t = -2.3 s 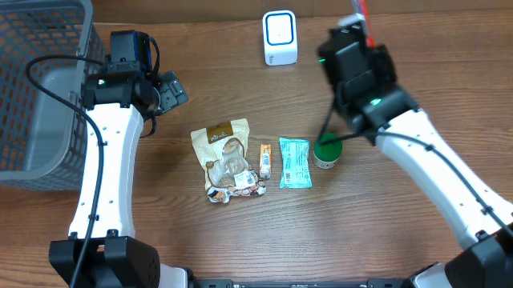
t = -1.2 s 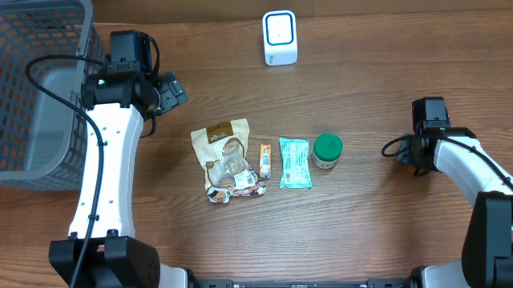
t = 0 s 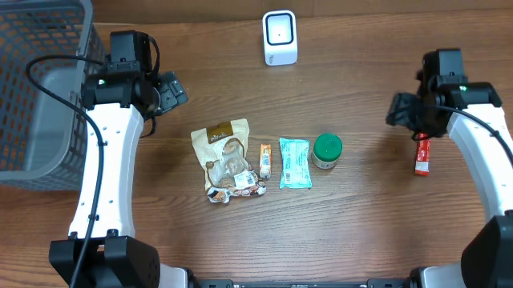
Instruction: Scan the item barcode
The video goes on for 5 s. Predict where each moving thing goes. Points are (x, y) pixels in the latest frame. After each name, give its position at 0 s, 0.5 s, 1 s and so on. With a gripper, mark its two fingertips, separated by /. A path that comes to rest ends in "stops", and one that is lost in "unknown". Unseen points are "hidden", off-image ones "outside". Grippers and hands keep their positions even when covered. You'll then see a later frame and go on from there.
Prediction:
robot's right gripper: (388, 115)/(415, 122) (330, 121)/(359, 125) (305, 132)/(343, 131) (312, 152)/(345, 151) (323, 153)/(351, 151) (324, 153)/(357, 151) (323, 152)/(352, 148) (322, 149)/(348, 146) (321, 148)/(347, 144) (314, 148)/(352, 141) (311, 144)/(350, 144)

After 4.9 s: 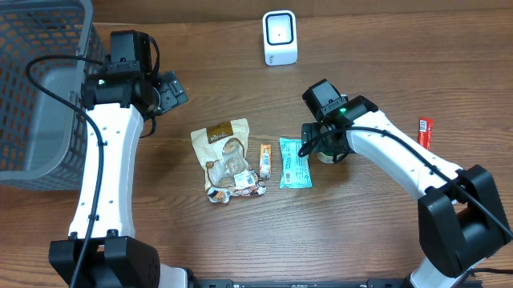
white jar with green lid: (329, 146) (329, 146) (329, 146) (328, 146) (328, 146) (328, 146) (328, 146) (329, 146) (330, 146) (333, 150) (336, 155)
robot's right gripper: (312, 144)/(350, 143) (315, 142)/(350, 146) (316, 144)/(347, 149) (316, 142)/(344, 146) (317, 145)/(344, 150) (317, 145)/(342, 148) (314, 146)/(345, 151) (318, 148)/(342, 151) (318, 147)/(343, 152) (336, 118)/(352, 136) (330, 142)/(344, 167)

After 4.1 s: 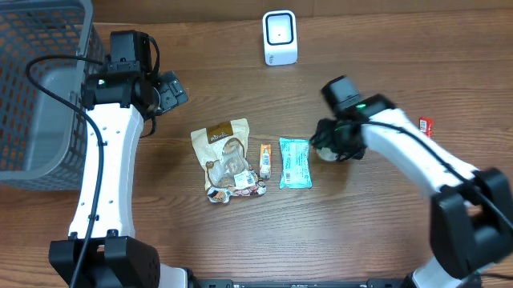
white jar with green lid: (330, 146) (333, 151) (336, 156) (339, 162) (333, 164) (327, 166) (336, 162) hidden hidden hidden (345, 38)
robot's right gripper: (320, 142)/(344, 148) (335, 126)/(350, 147) (329, 145)/(343, 171) (323, 154)/(336, 180) (312, 159)/(326, 185) (311, 159)/(325, 185) (314, 152)/(329, 177) (352, 145)/(372, 164) (370, 114)/(394, 127) (360, 98)/(387, 103) (329, 45)/(359, 43)

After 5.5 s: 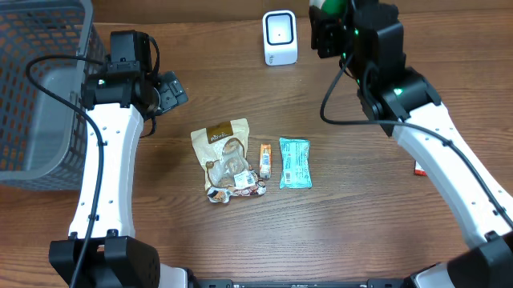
white jar with green lid: (329, 4) hidden hidden (279, 2) (279, 7) (281, 8) hidden hidden (337, 4) (356, 67) (381, 145)
robot's right gripper: (314, 8)/(345, 3) outside outside (268, 2)/outside (270, 10)/(291, 9) (273, 2)/(294, 1) outside outside outside (349, 115)/(378, 116) (369, 145)/(394, 149)

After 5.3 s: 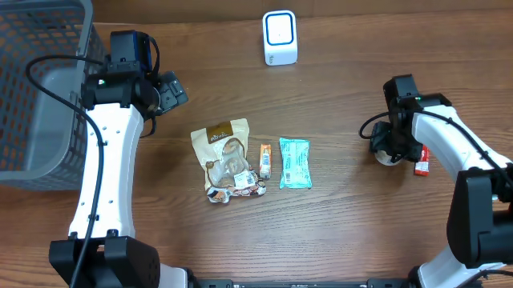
white jar with green lid: (390, 148) (406, 149) (410, 151) (414, 151) (416, 152) (419, 152) stops
robot's right gripper: (378, 149)/(403, 155) (392, 149)/(421, 157) (396, 149)/(433, 159) (380, 123)/(414, 135) (359, 134)/(390, 141) (368, 146)/(401, 152) (352, 143)/(382, 151) (307, 144)/(336, 147) (269, 152)/(300, 147) (271, 154)/(301, 149) (276, 155)/(303, 151)

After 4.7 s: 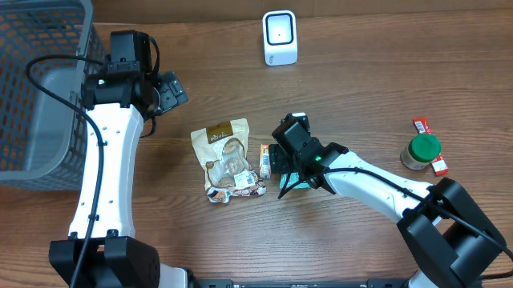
teal wipes packet: (295, 163) (295, 163) (295, 163) (301, 163) (307, 163) (312, 163) stops
robot's right gripper: (274, 156)/(301, 151) (279, 155)/(306, 151) (288, 159)/(317, 155) (295, 160)/(327, 155) (320, 163)/(354, 157) (322, 159)/(359, 153) (308, 155)/(308, 155) (301, 168)/(301, 168) (297, 173)/(297, 173) (306, 162)/(306, 162) (308, 168)/(308, 168)

